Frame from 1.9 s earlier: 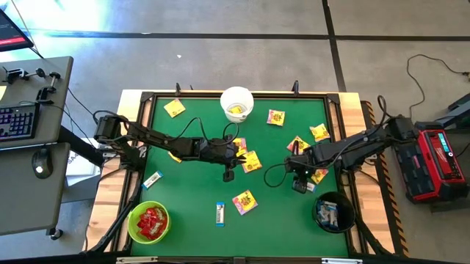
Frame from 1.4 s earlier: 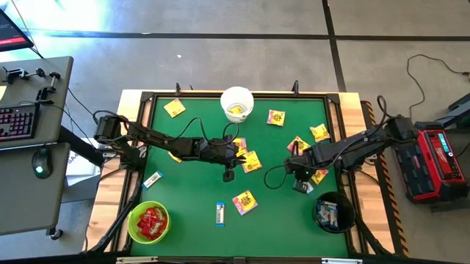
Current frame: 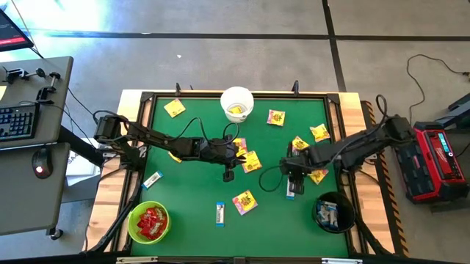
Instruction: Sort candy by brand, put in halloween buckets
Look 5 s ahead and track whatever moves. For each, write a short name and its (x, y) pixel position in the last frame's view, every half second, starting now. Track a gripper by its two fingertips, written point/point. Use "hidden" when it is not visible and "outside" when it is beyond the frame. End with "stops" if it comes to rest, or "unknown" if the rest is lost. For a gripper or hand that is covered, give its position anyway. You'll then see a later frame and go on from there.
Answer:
white and blue candy bar: (291, 188) (291, 188) (290, 188) (289, 187) (288, 189) (286, 191) (284, 192) (281, 193) (279, 195) stops
robot's left gripper: (246, 160)/(246, 162) (246, 160)/(246, 162) (245, 160)/(245, 162) (245, 160)/(245, 162) (245, 160)/(245, 162) (255, 167)/(255, 169) (270, 173)/(270, 176) (271, 175)/(271, 180) (265, 181)/(265, 185) (265, 184)/(266, 188) (266, 185)/(266, 189)
robot's right gripper: (290, 180)/(291, 174) (290, 182)/(290, 177) (290, 182)/(290, 180) (287, 181)/(287, 180) (287, 186)/(287, 186) (292, 191)/(292, 191) (290, 190)/(290, 190) (284, 188)/(284, 188) (281, 189)/(281, 189) (288, 199)/(288, 199) (284, 198)/(284, 198)

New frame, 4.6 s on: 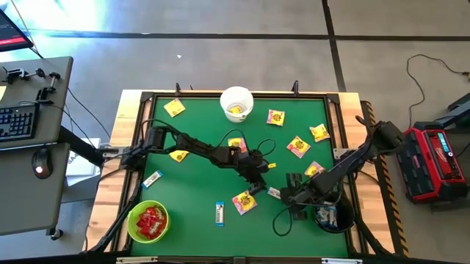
white and blue candy bar: (278, 194) (275, 194) (270, 190) (268, 188) (265, 187) (263, 186) (266, 179) (268, 180) (271, 182) (285, 186) (306, 193)
robot's left gripper: (265, 186)/(266, 190) (266, 185)/(266, 189) (260, 181)/(262, 184) (259, 183)/(261, 187) (259, 183)/(259, 185) (256, 181)/(256, 181) (259, 174)/(259, 174) (265, 178)/(265, 178) (269, 180)/(269, 180) (268, 178)/(268, 182) (269, 173)/(268, 181)
robot's right gripper: (287, 200)/(287, 200) (282, 198)/(282, 198) (279, 196)/(279, 196) (277, 195)/(277, 195) (274, 192)/(274, 192) (279, 194)/(279, 191) (276, 188)/(279, 179) (271, 186)/(275, 178) (272, 186)/(273, 183) (275, 187)/(275, 187) (304, 194)/(304, 194)

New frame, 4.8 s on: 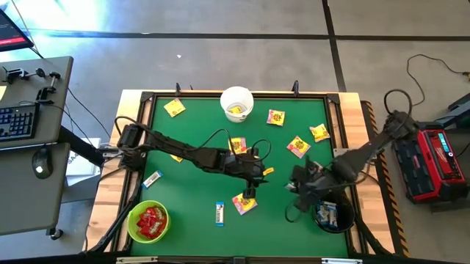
white and blue candy bar: (295, 188) (323, 199) hidden hidden hidden hidden (331, 208) stops
robot's left gripper: (269, 174)/(268, 181) (269, 172)/(268, 180) (268, 174)/(267, 179) (267, 176)/(267, 178) (262, 181)/(262, 181) (266, 183)/(266, 183) (242, 183)/(242, 183) (185, 173)/(185, 173) (169, 174)/(169, 174) (164, 175)/(165, 178) (160, 171)/(164, 178)
robot's right gripper: (291, 190)/(291, 189) (320, 200)/(321, 200) (327, 209)/(328, 209) (332, 208)/(334, 203) (328, 204)/(330, 197) (298, 183)/(298, 183) (267, 180)/(267, 180) (262, 173)/(262, 173) stops

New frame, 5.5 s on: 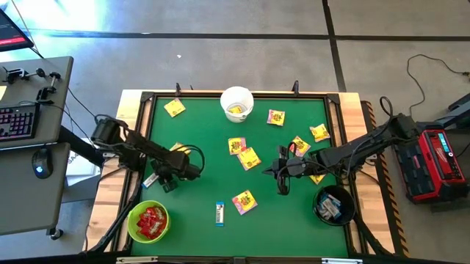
white and blue candy bar: (152, 180) (150, 179) (153, 178) (169, 177) hidden (227, 170) (237, 171) (239, 170) (240, 170) (248, 173) (282, 178)
robot's left gripper: (154, 170)/(158, 177) (155, 171)/(158, 177) (159, 172)/(159, 173) (179, 172)/(179, 172) (208, 172)/(208, 172) (228, 169)/(228, 169) (238, 163)/(238, 163) (239, 163)/(239, 163) (239, 163)/(239, 163) (243, 158)/(243, 164) (244, 156)/(245, 165)
robot's right gripper: (262, 172)/(262, 172) (262, 172)/(262, 172) (262, 172)/(262, 172) (266, 177)/(266, 177) (254, 184)/(255, 176) (242, 178)/(244, 170) (234, 172)/(238, 162) (234, 170)/(237, 163) (235, 169)/(236, 165) (237, 171)/(238, 168) (270, 179)/(271, 175)

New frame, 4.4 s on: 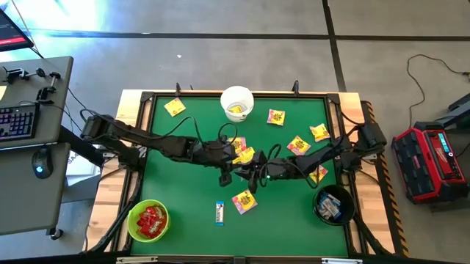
white and blue candy bar: (241, 172) (275, 177) (295, 180) hidden hidden hidden hidden hidden hidden hidden hidden
white and blue candy bar: (220, 214) (220, 214) (220, 214) (220, 214) (220, 214) (220, 214) (220, 214) (220, 212) (221, 205) (223, 200) (226, 196)
robot's left gripper: (242, 160)/(243, 165) (244, 156)/(245, 165) (243, 156)/(244, 165) (243, 157)/(243, 167) (241, 164)/(240, 173) (221, 193)/(217, 202) (219, 213)/(215, 221) (221, 206)/(221, 207) (222, 193)/(222, 193) (220, 204)/(220, 204) (228, 192)/(228, 192)
robot's right gripper: (235, 171)/(237, 167) (260, 177)/(261, 173) (311, 192)/(313, 188) (332, 202)/(334, 197) (330, 205)/(334, 195) (314, 186)/(314, 186) (291, 179)/(291, 179) (284, 177)/(284, 177) stops

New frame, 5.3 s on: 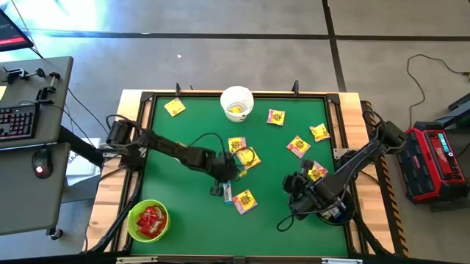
white and blue candy bar: (227, 193) (227, 192) (227, 191) (226, 188) (225, 184) stops
robot's left gripper: (231, 179)/(231, 179) (226, 197)/(226, 197) (230, 192)/(230, 192) (229, 182)/(229, 182) (225, 171)/(225, 171) (226, 169)/(226, 169) (228, 164)/(228, 164) (207, 163)/(207, 163) (205, 167)/(205, 167) (202, 167)/(202, 167) (208, 171)/(208, 171)
robot's right gripper: (288, 177)/(288, 177) (285, 177)/(285, 177) (286, 178)/(286, 178) (287, 178)/(287, 178) (287, 178)/(287, 178) (280, 177)/(280, 177) (263, 175)/(263, 175) (258, 165)/(258, 165) (256, 163)/(257, 160) (245, 169)/(245, 164) (233, 182)/(231, 172)

